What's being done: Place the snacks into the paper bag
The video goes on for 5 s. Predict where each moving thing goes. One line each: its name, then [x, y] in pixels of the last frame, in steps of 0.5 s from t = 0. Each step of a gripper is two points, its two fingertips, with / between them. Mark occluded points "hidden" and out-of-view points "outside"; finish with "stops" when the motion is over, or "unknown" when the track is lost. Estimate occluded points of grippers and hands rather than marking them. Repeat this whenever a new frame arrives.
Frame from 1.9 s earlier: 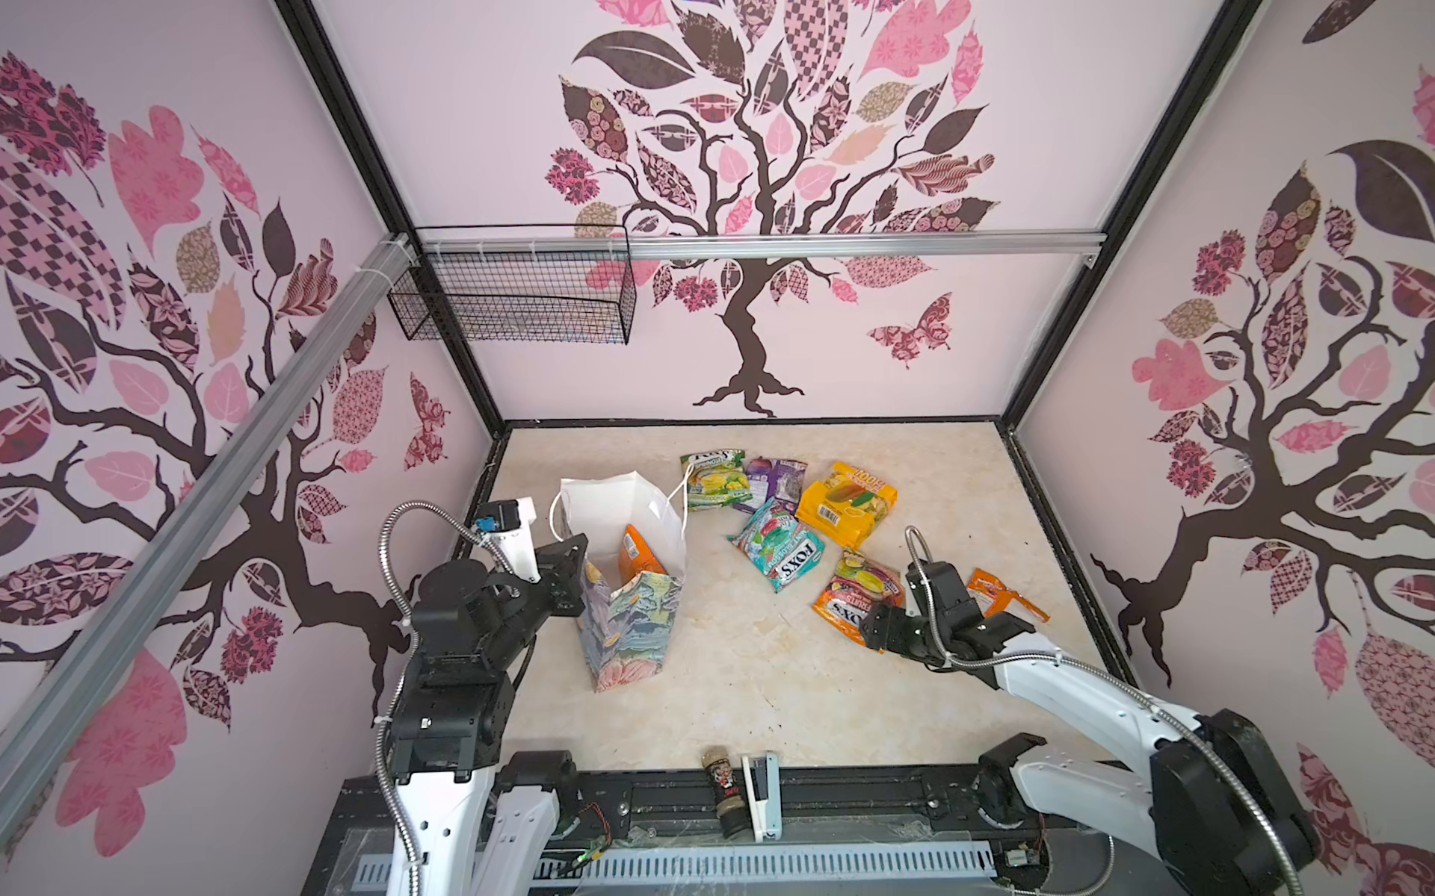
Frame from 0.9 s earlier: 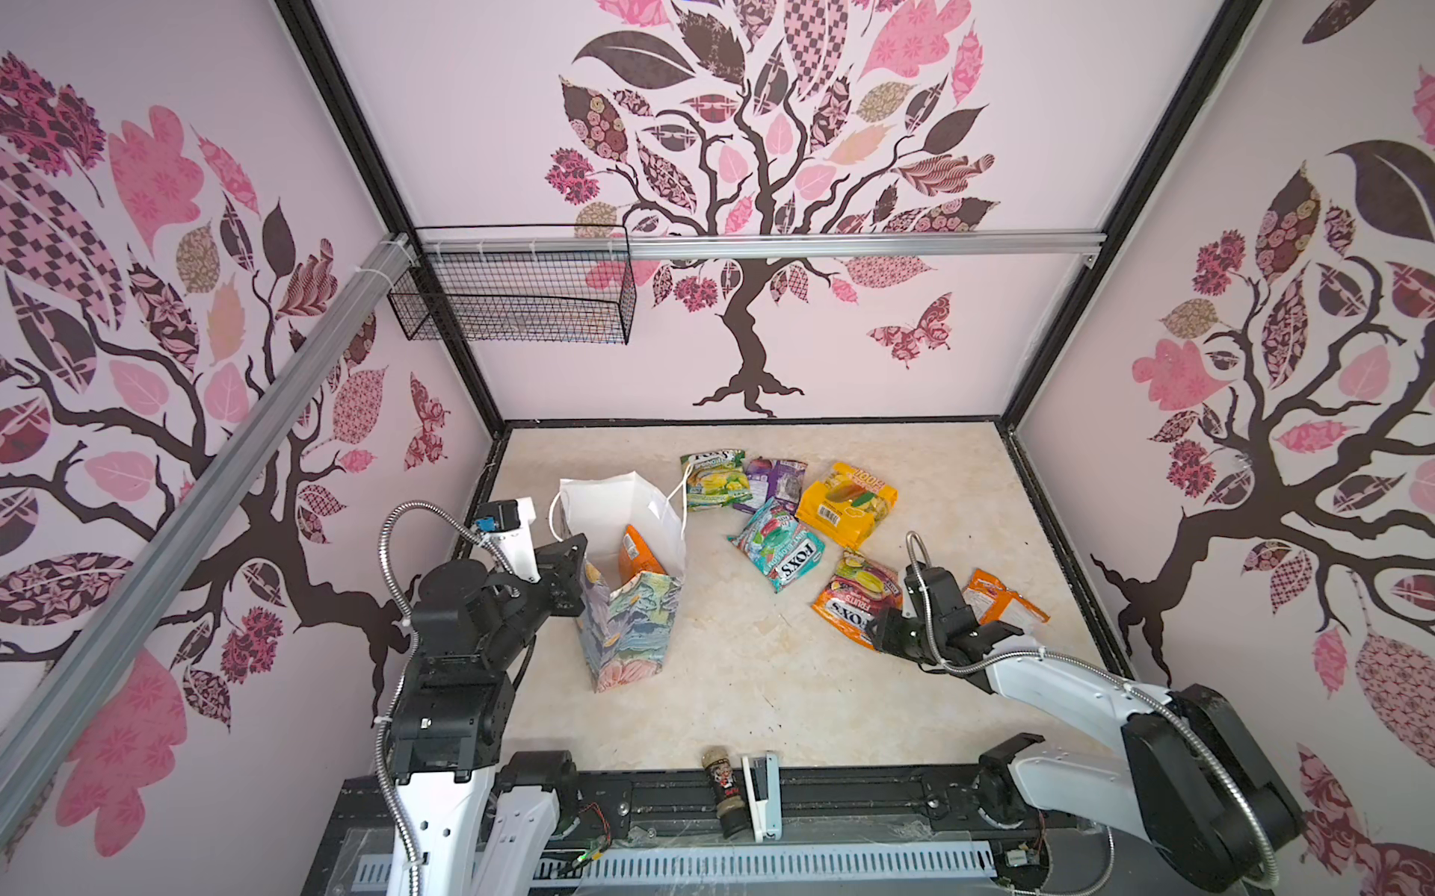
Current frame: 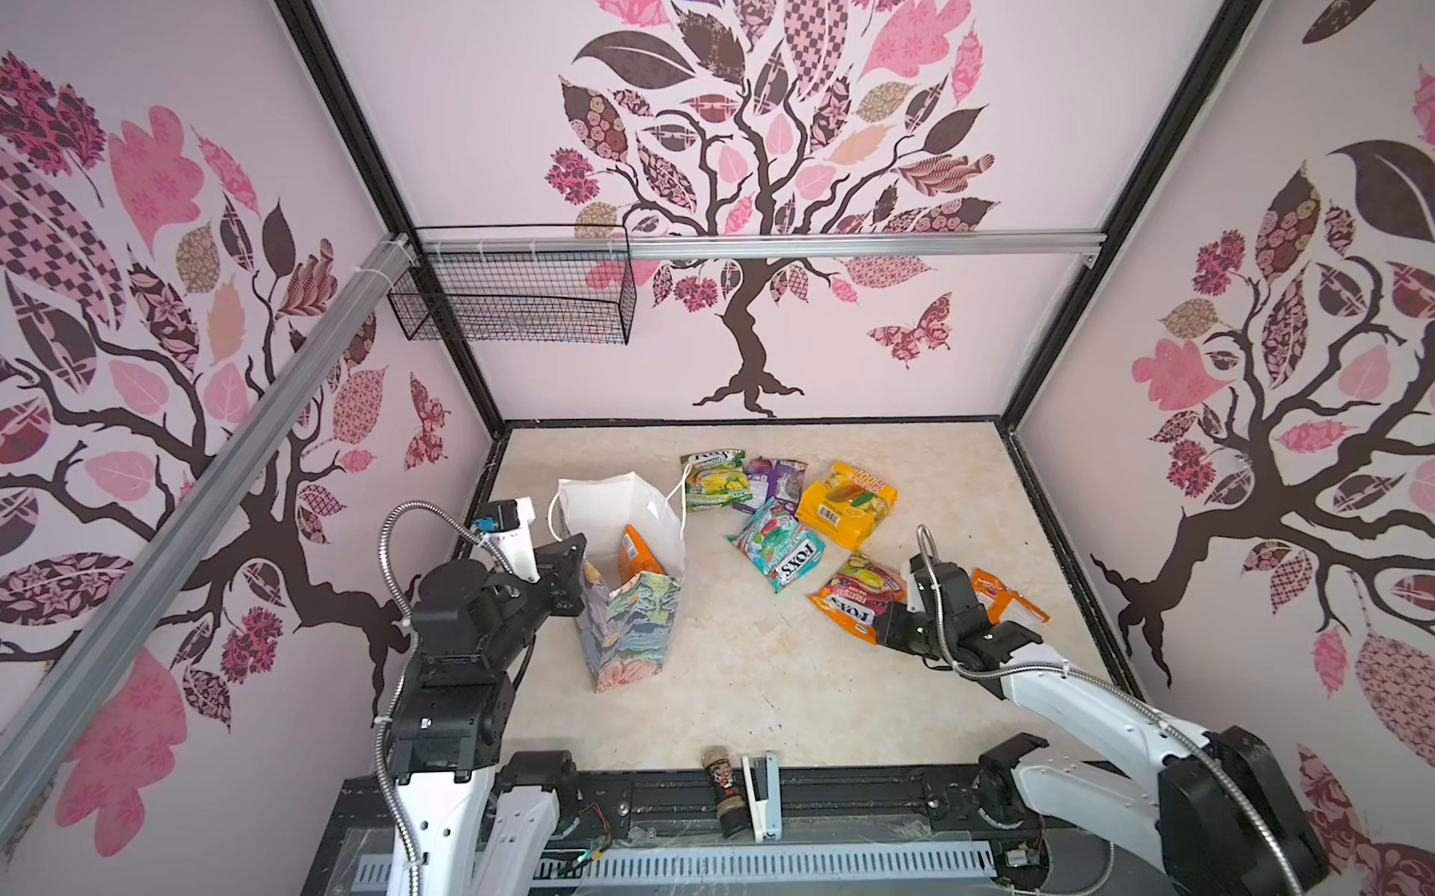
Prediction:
orange and pink Fox's candy packet: [859, 598] [862, 595] [855, 582] [830, 553] [814, 533] [784, 514] [735, 501] [682, 492] [629, 483] [624, 510] [632, 546]
right gripper: [877, 625]/[881, 618] [873, 606]/[878, 597] [866, 583]/[870, 575] [851, 554]/[854, 547] [835, 526]/[837, 519] [805, 504]/[807, 498] [757, 490]/[759, 483] [703, 478]/[706, 471] [650, 466]/[652, 459] [642, 491]/[645, 484] [645, 526]/[650, 520]

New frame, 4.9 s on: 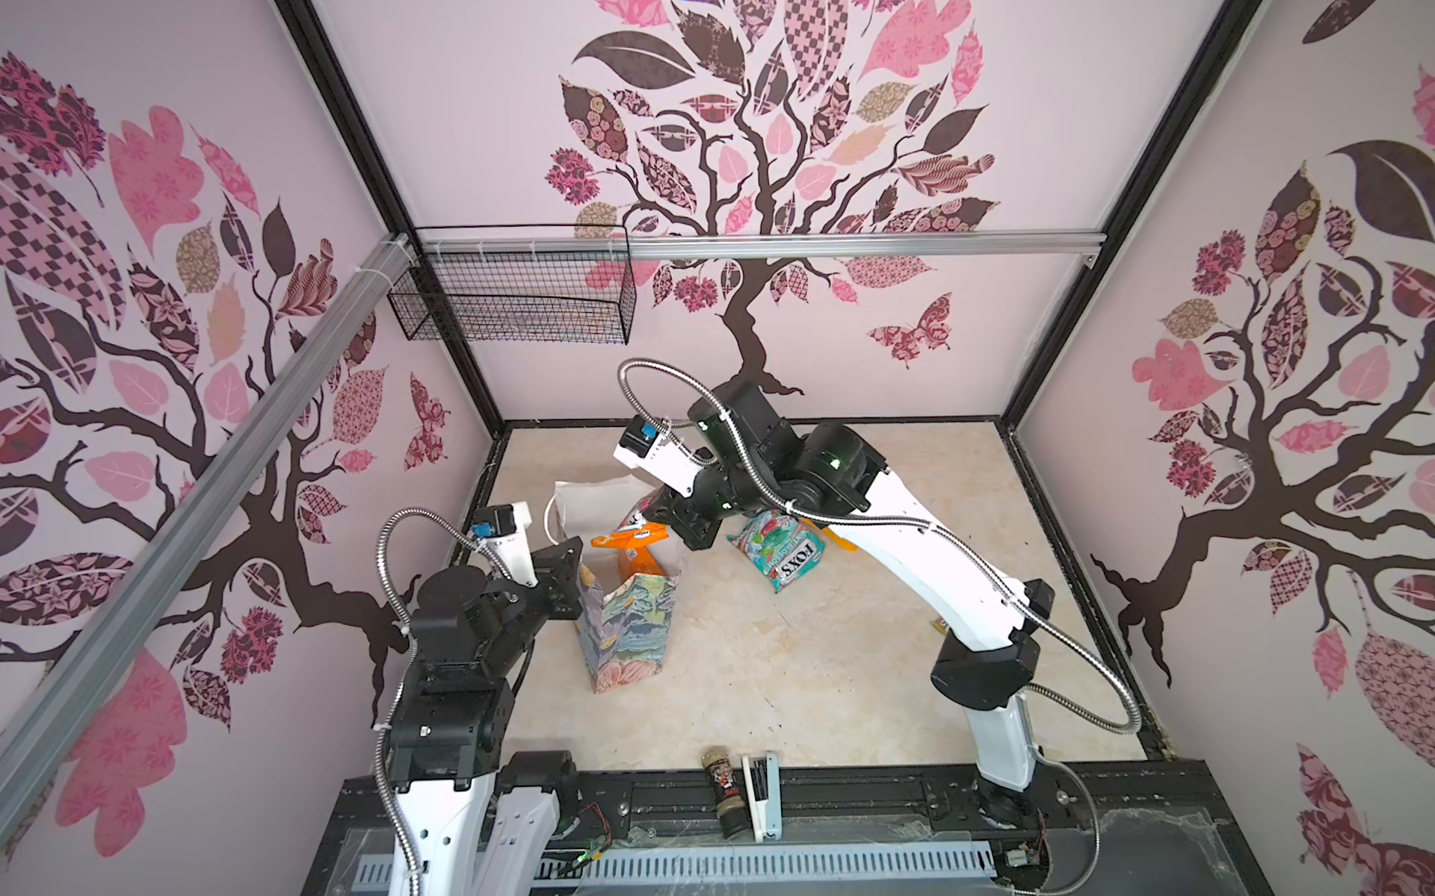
orange and pink Fox's candy packet: [632, 538] [632, 578] [621, 578] [612, 580] [614, 573] [614, 580] [630, 587] [636, 581] [642, 573] stops
right gripper: [646, 517]/[650, 511] [643, 562]/[648, 556] [630, 564]/[635, 558] [617, 567]/[621, 560] [623, 553]/[628, 547] [612, 562]/[621, 553] [601, 558]/[635, 558] [606, 550]/[644, 557] [660, 542]/[701, 568] [789, 576]/[796, 551] [858, 588]/[858, 546]

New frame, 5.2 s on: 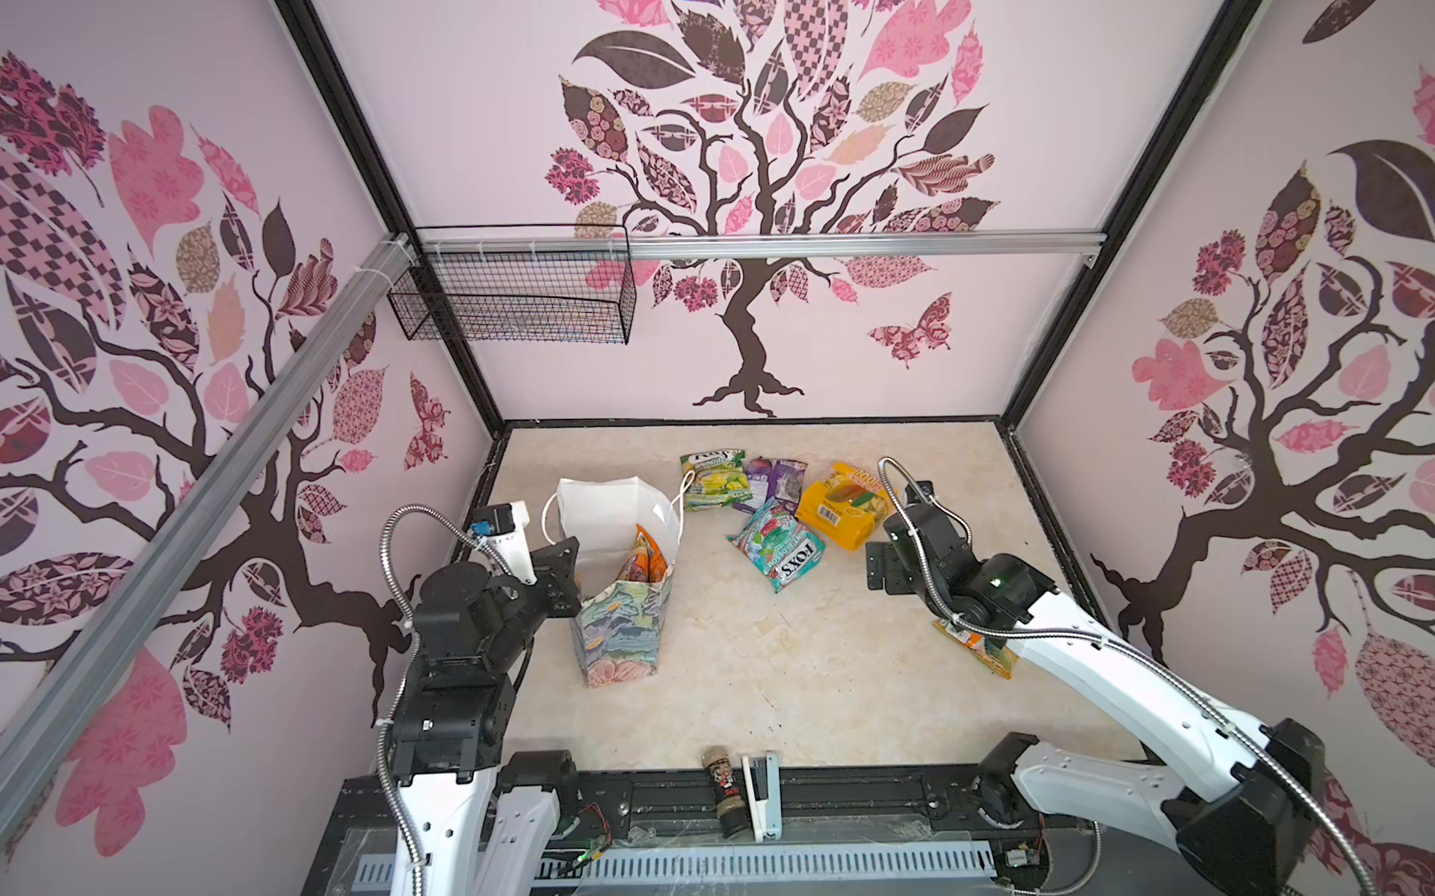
orange snack packet with white label: [991, 623] [991, 623] [991, 623] [991, 623] [991, 623] [984, 622] [946, 621] [912, 622] [895, 625] stops
right gripper: [870, 587]/[874, 547] [910, 578]/[922, 542] [937, 573]/[960, 551] [973, 563]/[1004, 583] [969, 566]/[1005, 596] [945, 573]/[981, 605] [907, 580]/[941, 608] [871, 584]/[901, 605] [870, 583]/[892, 583] [898, 586]/[916, 564] [901, 591]/[918, 570]

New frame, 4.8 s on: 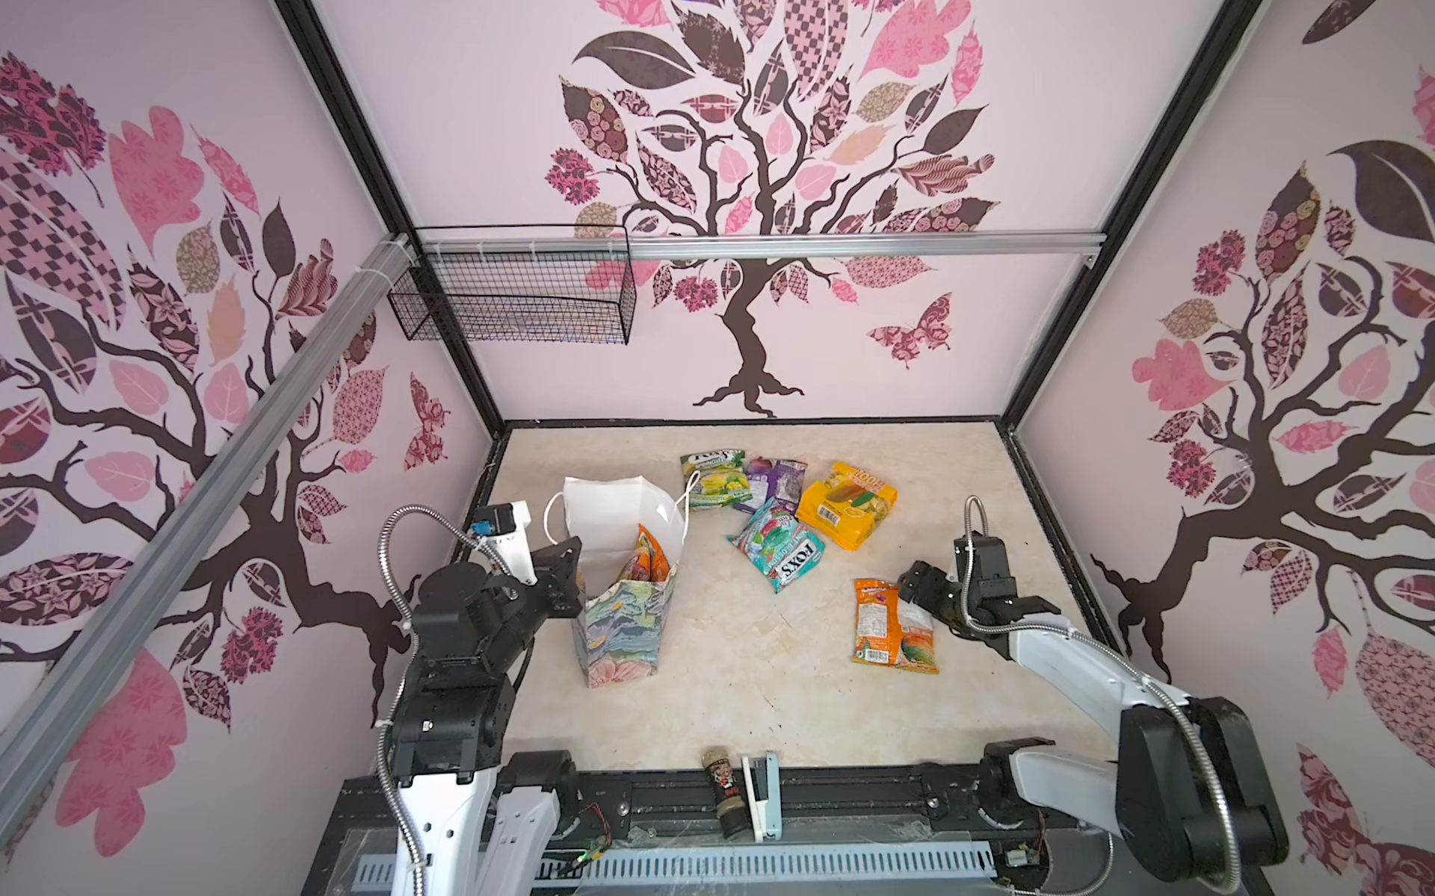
orange snack packet with white label: [895, 625] [895, 625] [893, 623] [891, 626] [891, 624] [892, 619] [891, 612] [890, 603] [889, 592] [888, 582] [888, 578]
right gripper: [899, 589]/[917, 569] [903, 593]/[919, 571] [909, 599]/[919, 582] [909, 602]/[916, 592] [909, 595]/[915, 586] [910, 585]/[914, 576] [906, 576]/[910, 569] [902, 578]/[909, 570] [899, 596]/[913, 582] [896, 613]/[916, 595] [887, 618]/[915, 598]

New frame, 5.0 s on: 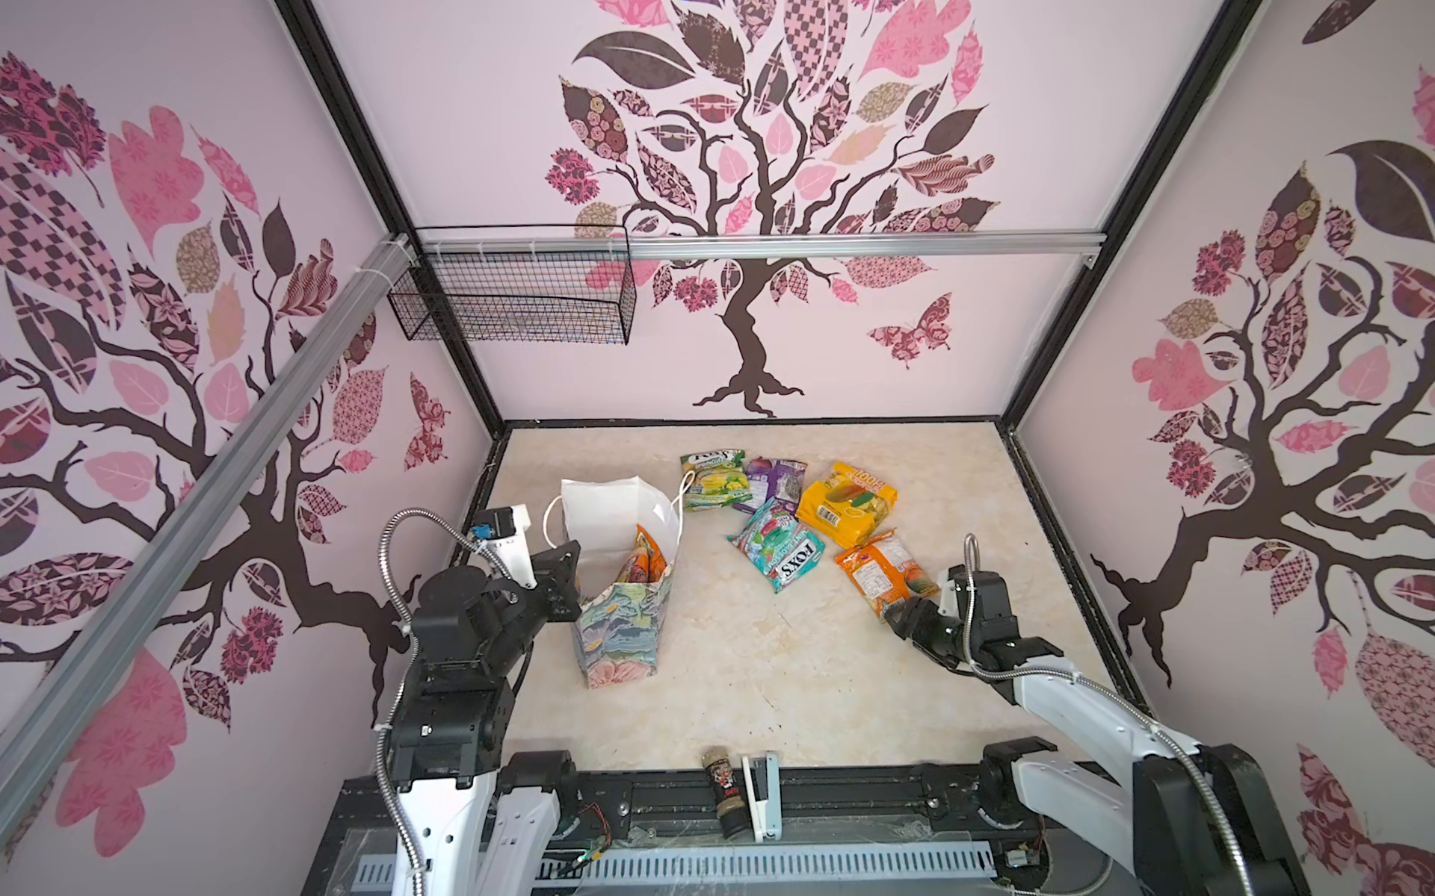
orange snack packet with white label: [888, 578] [886, 576] [888, 577] [892, 579] [896, 582] [893, 572] [885, 559] [846, 540] [806, 522] [731, 522] [654, 526]
right gripper: [886, 618]/[915, 598] [886, 615]/[912, 595] [888, 614]/[910, 596] [893, 614]/[909, 600] [898, 614]/[908, 604] [895, 586]/[902, 577] [888, 554]/[892, 545] [852, 532]/[856, 523] [816, 509]/[819, 500] [740, 504]/[742, 495] [661, 500]/[663, 493]

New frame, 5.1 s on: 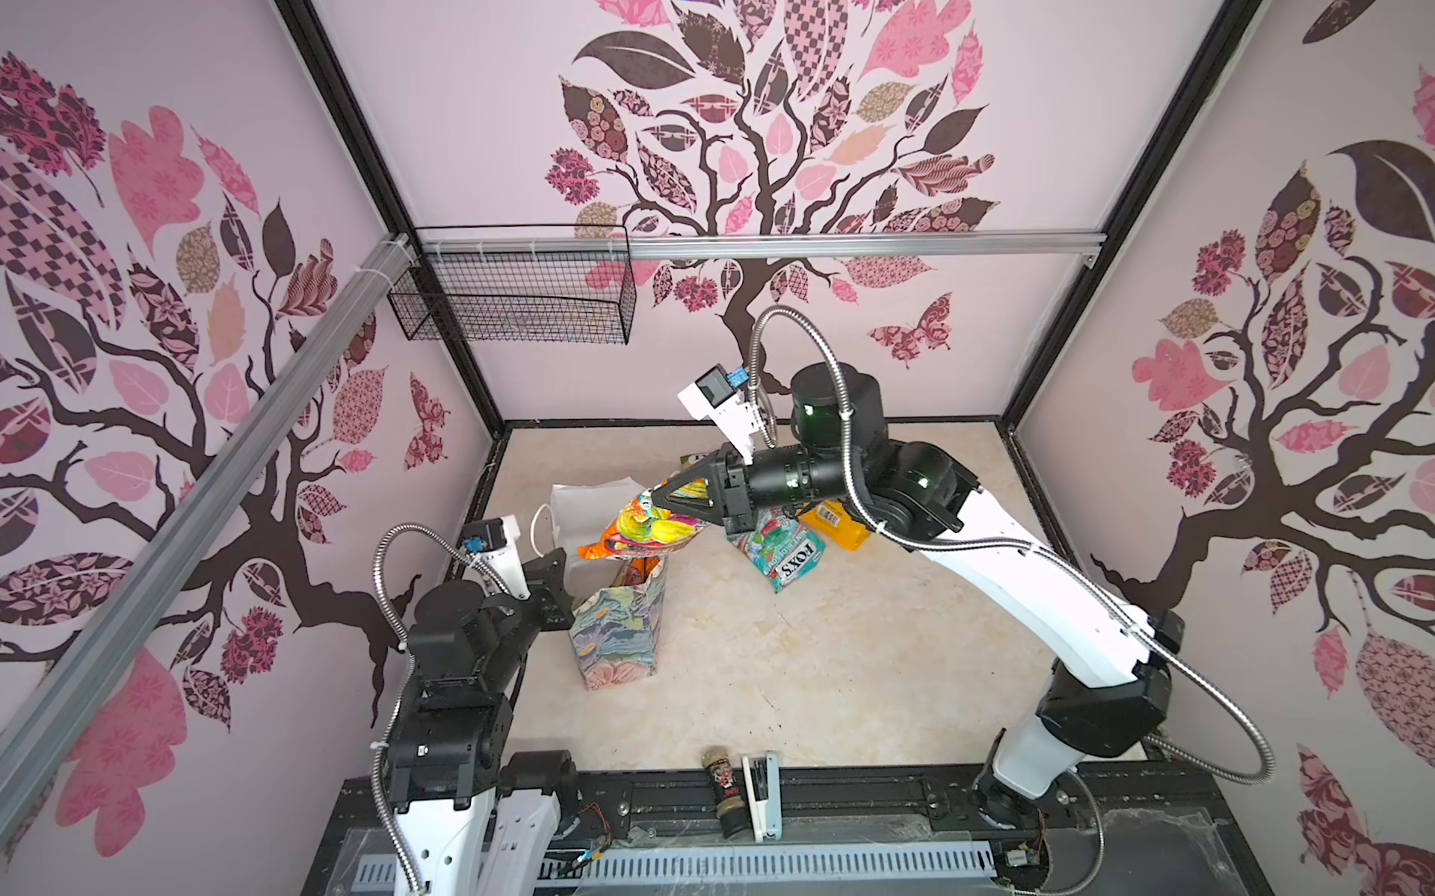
orange snack packet with white label: [643, 526] [611, 498] [602, 488] [607, 492] [609, 509] [606, 534] [605, 545] [609, 562] [612, 576] stops
right gripper: [650, 500]/[652, 493] [612, 476]/[614, 469] [598, 467]/[600, 460] [601, 469]/[604, 462] [604, 486]/[607, 479] [599, 512]/[604, 505] [603, 518]/[613, 518] [618, 519]/[644, 535] [645, 530]/[678, 553] [717, 580]/[727, 572] [789, 629]/[776, 591]

